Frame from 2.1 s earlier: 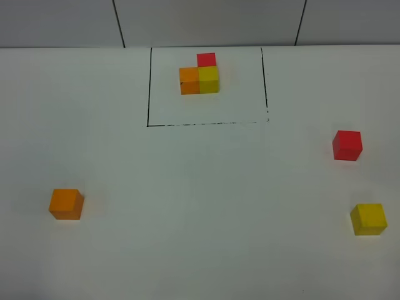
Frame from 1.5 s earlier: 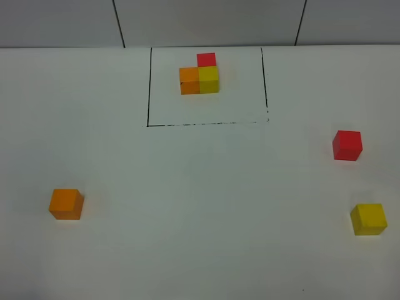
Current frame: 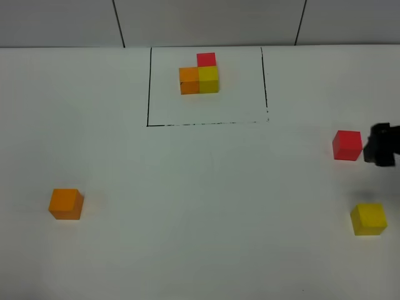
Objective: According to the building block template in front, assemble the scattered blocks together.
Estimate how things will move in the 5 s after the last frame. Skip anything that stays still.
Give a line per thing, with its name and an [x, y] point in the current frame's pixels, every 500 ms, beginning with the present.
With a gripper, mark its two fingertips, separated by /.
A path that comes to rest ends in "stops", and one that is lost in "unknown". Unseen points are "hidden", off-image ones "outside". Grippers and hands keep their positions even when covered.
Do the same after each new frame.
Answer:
red cube: [347, 145] [347, 145] [347, 145] [347, 145] [347, 145] [348, 145] [330, 148] [278, 150] [231, 148] [222, 146] [221, 146]
right gripper: [369, 161]/[399, 159] [314, 145]/[368, 143] [322, 140]/[377, 139] [328, 146]/[381, 142] [324, 143]/[376, 142] [328, 150]/[372, 148] [315, 155]/[342, 145] [268, 161]/[284, 142] [229, 162]/[234, 140] [222, 163]/[224, 141] [221, 164]/[224, 141]

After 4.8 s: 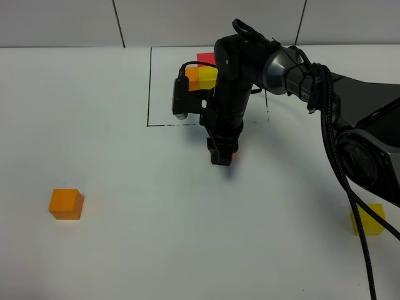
yellow cube: [369, 219] [369, 219] [369, 219] [369, 219] [369, 219] [369, 219] [369, 219] [369, 219] [369, 219] [364, 220] [328, 218]
right gripper: [221, 164]/[224, 141] [221, 164]/[224, 141] [219, 163]/[223, 134] [267, 162]/[290, 137] [316, 162]/[356, 139] [333, 191]/[378, 177] [351, 219]/[399, 216] [345, 227]/[394, 226] [342, 234]/[387, 235] [349, 240]/[376, 240] [315, 236]/[343, 236]

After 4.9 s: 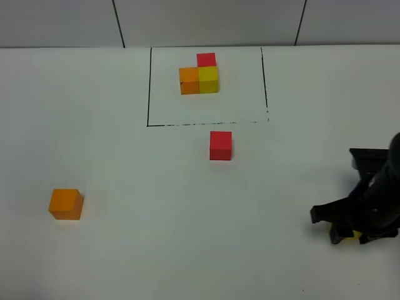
yellow cube: [347, 224] [267, 197] [226, 181] [218, 175] [219, 172] [221, 169] [223, 165] stops
right gripper: [334, 243]/[362, 243] [254, 215]/[282, 213] [213, 199]/[240, 196] [205, 193]/[231, 190] [206, 191]/[232, 189] [207, 188]/[233, 187] [209, 185]/[235, 182] stops

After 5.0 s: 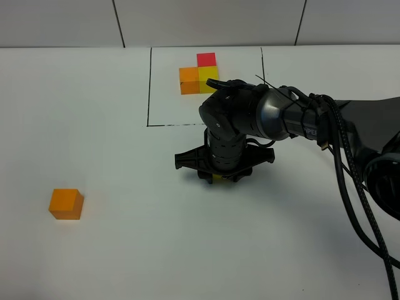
right gripper: [210, 183]/[236, 182] [232, 162]/[272, 159] [255, 141]/[308, 136] [267, 129]/[329, 123] outside outside outside outside outside outside outside

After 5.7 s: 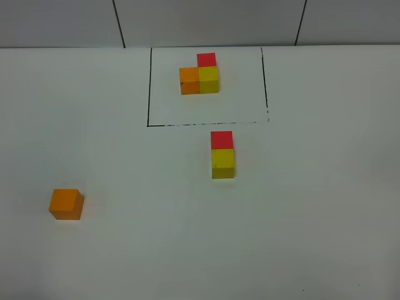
orange cube: [66, 204] [66, 204] [66, 204] [66, 204] [66, 204] [66, 204] [66, 204] [66, 204] [66, 204] [72, 197] [104, 175]
left gripper: outside outside outside outside [0, 194]/[31, 193] [5, 206]/[53, 206] [17, 203]/[71, 203] [27, 207]/[80, 207] [38, 217]/[77, 217] [52, 213]/[76, 216] [86, 180]/[100, 196]

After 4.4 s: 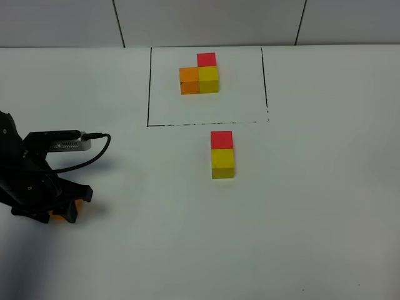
orange cube: [66, 204] [86, 180] [156, 163] [187, 164] [189, 166] [191, 164] [195, 164] [197, 164] stops
left gripper: [46, 223]/[73, 222] [67, 187]/[85, 201] [141, 161]/[141, 185] [172, 159]/[169, 185] [175, 160]/[173, 188] [178, 160]/[176, 188] [180, 160]/[179, 188] [182, 160]/[181, 188] stops

